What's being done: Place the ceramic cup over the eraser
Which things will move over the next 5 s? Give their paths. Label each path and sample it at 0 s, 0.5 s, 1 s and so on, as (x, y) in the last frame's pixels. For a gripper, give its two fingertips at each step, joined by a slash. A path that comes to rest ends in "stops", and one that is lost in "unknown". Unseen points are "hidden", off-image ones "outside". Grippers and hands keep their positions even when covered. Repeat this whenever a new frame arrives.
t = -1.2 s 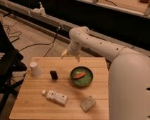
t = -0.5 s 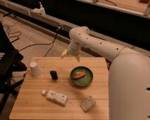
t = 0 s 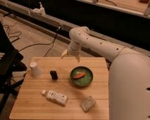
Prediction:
robot's right gripper: (64, 59)/(79, 62) (64, 59)/(79, 62) (63, 58)/(78, 61) (54, 53)/(69, 57) (45, 55)/(60, 57) (37, 56)/(53, 57) (36, 57)/(53, 58) (32, 62)/(48, 62) (29, 64)/(45, 64) (26, 66)/(41, 66) (27, 70)/(37, 69)

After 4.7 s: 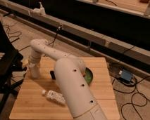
white ceramic cup: (34, 70) (34, 70) (36, 67) (40, 62) (45, 57) (52, 54) (60, 58) (58, 64) (56, 65) (53, 67) (52, 70)
robot's right gripper: (24, 68)/(39, 68) (30, 69)/(36, 69) (36, 66)/(36, 66) (40, 60)/(41, 60) (46, 53)/(47, 53) (55, 50)/(56, 50) (62, 54)/(63, 54) (61, 59)/(62, 59) (58, 61)/(59, 61) (56, 62)/(57, 62) (51, 66)/(58, 66)

